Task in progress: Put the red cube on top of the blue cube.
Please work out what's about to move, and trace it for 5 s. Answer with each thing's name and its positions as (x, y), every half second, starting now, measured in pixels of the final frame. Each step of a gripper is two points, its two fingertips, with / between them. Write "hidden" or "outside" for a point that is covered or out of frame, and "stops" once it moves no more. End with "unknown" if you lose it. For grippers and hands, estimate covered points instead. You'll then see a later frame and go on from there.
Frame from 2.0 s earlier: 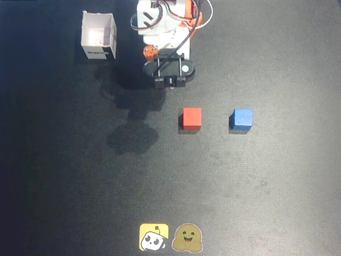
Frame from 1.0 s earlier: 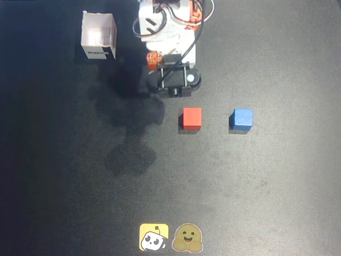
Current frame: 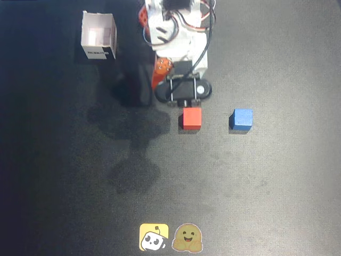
red cube: (192, 118) hidden hidden hidden (192, 118) (192, 118) (192, 118) (192, 118) (191, 117) (193, 115) (206, 113)
gripper: (188, 94)/(161, 94) (197, 105)/(169, 105) (201, 114)/(174, 115) (201, 118)/(175, 119) (202, 120)/(177, 122) (204, 123)/(180, 124) (204, 125)/(179, 125) (202, 123)/(182, 123) (202, 122)/(188, 122) (204, 121)/(189, 121) (210, 119)/(196, 120)

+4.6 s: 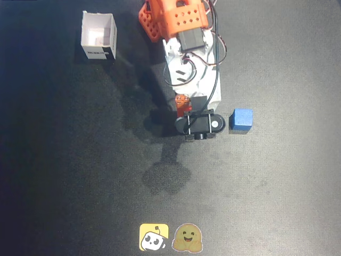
red cube: (194, 115) (209, 112) (230, 111) (242, 112) (246, 114) (249, 114) (248, 114) (247, 113) (244, 114) (243, 116) (245, 117)
gripper: (204, 121)/(190, 122) (213, 118)/(198, 120) (232, 118)/(217, 120) (249, 114)/(234, 117) (251, 116)/(237, 118) (254, 120)/(240, 121) (253, 118)/(238, 120) (249, 116)/(235, 120) (249, 117)/(234, 118) (250, 119)/(236, 119) (255, 122)/(240, 123)

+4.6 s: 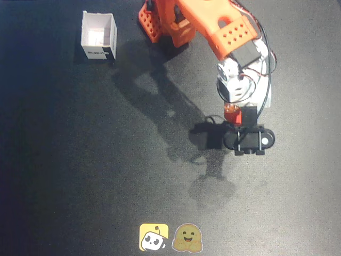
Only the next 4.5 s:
gripper: (250, 119)/(236, 119) (255, 122)/(240, 123) (255, 122)/(240, 123) (253, 121)/(235, 122) (255, 121)/(236, 122) (259, 120)/(239, 122) (254, 113)/(234, 116) (209, 100)/(208, 100) (177, 93)/(177, 93) (171, 93)/(170, 93)

